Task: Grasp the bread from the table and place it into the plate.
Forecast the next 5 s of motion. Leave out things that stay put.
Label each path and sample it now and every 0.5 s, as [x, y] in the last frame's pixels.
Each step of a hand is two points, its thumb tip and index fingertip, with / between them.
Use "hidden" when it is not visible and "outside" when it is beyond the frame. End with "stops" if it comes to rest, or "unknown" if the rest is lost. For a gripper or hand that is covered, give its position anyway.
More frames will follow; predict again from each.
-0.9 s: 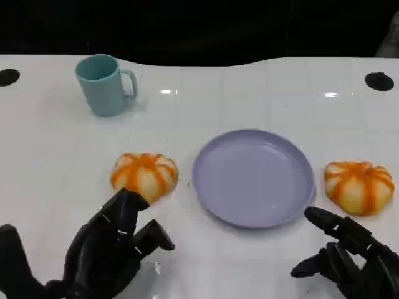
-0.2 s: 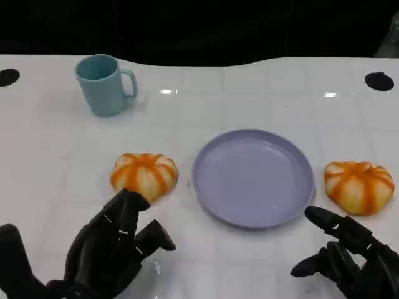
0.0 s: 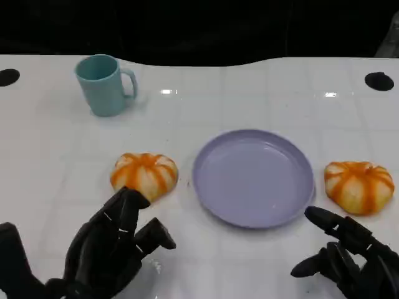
orange-striped bread roll: [144, 178] [144, 178] [144, 178] [144, 178] [146, 177] [149, 174] [164, 156] [179, 137] [196, 120] [236, 142] [263, 158]
left black robot hand: [175, 246]/[148, 204] [171, 217]/[173, 177] [159, 208]/[170, 145] [145, 219]/[171, 150] [142, 209]/[162, 156] [142, 194]/[154, 159] [156, 174]/[168, 139] [170, 155]/[182, 120] [186, 138]/[197, 103] [224, 157]/[237, 128] [250, 171]/[263, 148]

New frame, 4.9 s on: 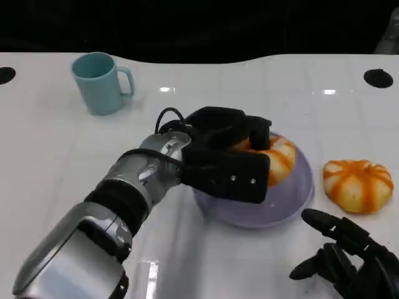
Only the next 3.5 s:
orange-striped bread roll: [264, 160] [258, 147] [249, 138] [247, 148] [254, 148] stops
left black robot hand: [251, 172]/[264, 149] [243, 164]/[259, 141] [233, 151]/[250, 131] [229, 149]/[243, 137] [229, 148]/[241, 149] [230, 141]/[241, 129] [207, 171]/[205, 140] [180, 209]/[163, 163]

